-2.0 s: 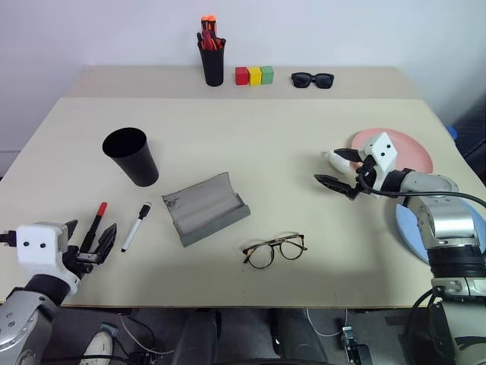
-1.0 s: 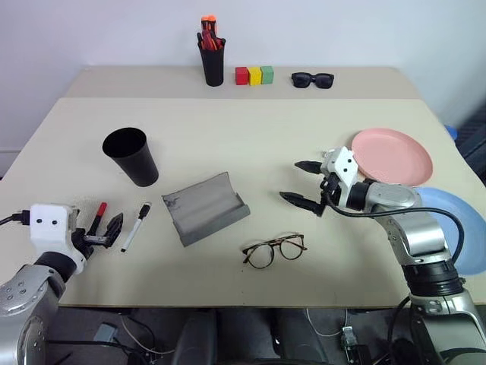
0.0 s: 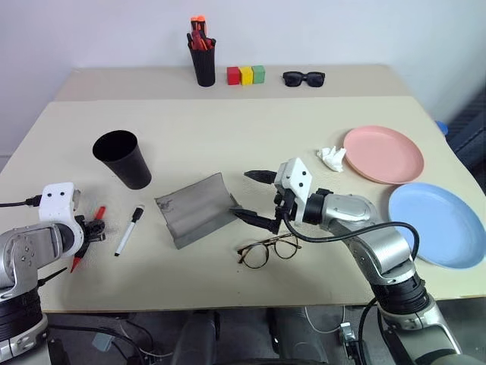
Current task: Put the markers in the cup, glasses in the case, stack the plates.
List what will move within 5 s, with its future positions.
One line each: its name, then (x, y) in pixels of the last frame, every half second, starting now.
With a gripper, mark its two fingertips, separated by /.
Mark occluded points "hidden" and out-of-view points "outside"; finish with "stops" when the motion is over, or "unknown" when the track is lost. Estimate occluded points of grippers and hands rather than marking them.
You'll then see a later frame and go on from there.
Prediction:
red and black marker: (87, 238) (22, 148) (98, 93) (102, 122) (123, 152) (132, 162) stops
white marker with black cap: (129, 230) (133, 227) (130, 230) (130, 230) (129, 230) (130, 228) (129, 230) (111, 189) (82, 119) (75, 98) (107, 135)
left gripper: (93, 224)/(102, 224) (12, 135)/(20, 133) (85, 78)/(96, 75) (93, 107)/(102, 106) (81, 110)/(111, 104) (64, 150)/(107, 151) (109, 203)/(143, 207) (102, 169)/(127, 171) (68, 96)/(86, 95) (61, 68)/(72, 66) (90, 104)/(108, 104)
right gripper: (244, 173)/(229, 209) (238, 163)/(222, 200) (221, 132)/(198, 166) (222, 137)/(198, 167) (221, 138)/(196, 168) (247, 154)/(231, 188) (240, 175)/(228, 211) (232, 177)/(221, 215) (225, 169)/(212, 208) (218, 163)/(204, 201) (213, 161)/(199, 201)

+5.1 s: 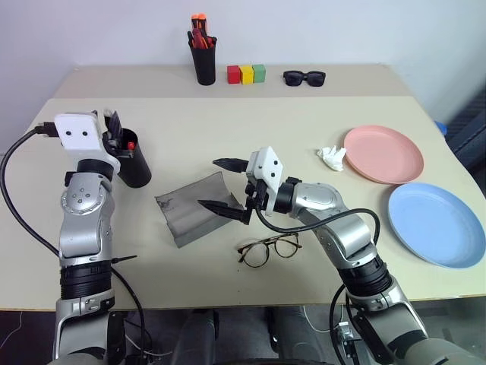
gray glasses case: (199, 210) (200, 209) (199, 209) (200, 202) (235, 183) (242, 183) stops
tortoiseshell eyeglasses: (270, 249) (270, 249) (268, 249) (268, 249) (273, 249) (272, 249) (272, 249) (273, 248) (265, 232) (240, 177) (237, 184)
left gripper: (96, 111)/(115, 111) (96, 86)/(142, 94) (182, 194)/(205, 219) (205, 221)/(212, 228) (226, 201)/(232, 207) (239, 187)/(242, 202) (209, 189)/(217, 204) (204, 218)/(213, 233) (200, 217)/(209, 231) (182, 210)/(193, 223) (174, 202)/(187, 214)
right gripper: (212, 161)/(197, 201) (222, 163)/(209, 202) (262, 168)/(251, 205) (270, 170)/(258, 206) (286, 174)/(275, 209) (285, 197)/(281, 236) (271, 212)/(275, 254) (265, 224)/(271, 255) (259, 225)/(262, 228) (240, 169)/(241, 172) (241, 165)/(241, 183)

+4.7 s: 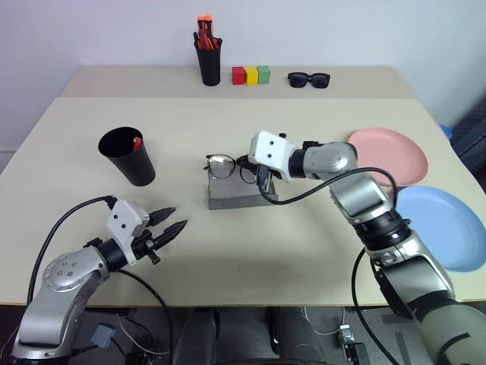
gray glasses case: (241, 184) (239, 185) (241, 185) (241, 190) (240, 205) (235, 225) (234, 228) stops
tortoiseshell eyeglasses: (237, 168) (238, 195) (239, 195) (240, 200) (238, 211) hidden hidden hidden hidden hidden hidden
pink plate: (387, 157) (385, 155) (387, 156) (388, 156) (389, 157) (389, 157) (390, 157) (387, 155) (388, 148) (432, 150) (440, 210)
left gripper: (175, 208)/(188, 221) (174, 198)/(187, 209) (215, 132)/(219, 134) (224, 151)/(228, 154) (234, 173)/(238, 176) (230, 200)/(234, 204) (225, 179)/(228, 182) (223, 173)/(226, 176) (226, 178)/(229, 180) (230, 176)/(233, 178) (238, 177)/(241, 179)
right gripper: (235, 160)/(237, 163) (245, 168)/(243, 197) (270, 163)/(263, 202) (293, 164)/(278, 198) (306, 170)/(286, 199) (302, 168)/(283, 198) (316, 158)/(296, 186) (347, 164)/(332, 183) (365, 167)/(358, 176) (408, 172)/(402, 179) (394, 164)/(374, 186)

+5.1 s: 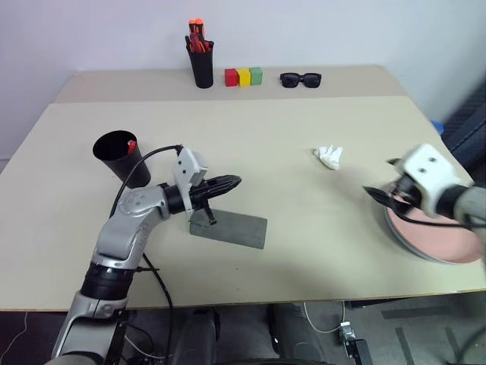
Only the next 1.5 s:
crumpled white tissue: (329, 157) (333, 159) (375, 194) (410, 221)
left gripper: (239, 177)/(242, 179) (226, 182)/(229, 184) (218, 180)/(221, 183) (201, 180)/(204, 182)
right gripper: (387, 161)/(363, 187) (334, 154)/(323, 167) (382, 164)/(365, 178) (398, 158)/(376, 176)

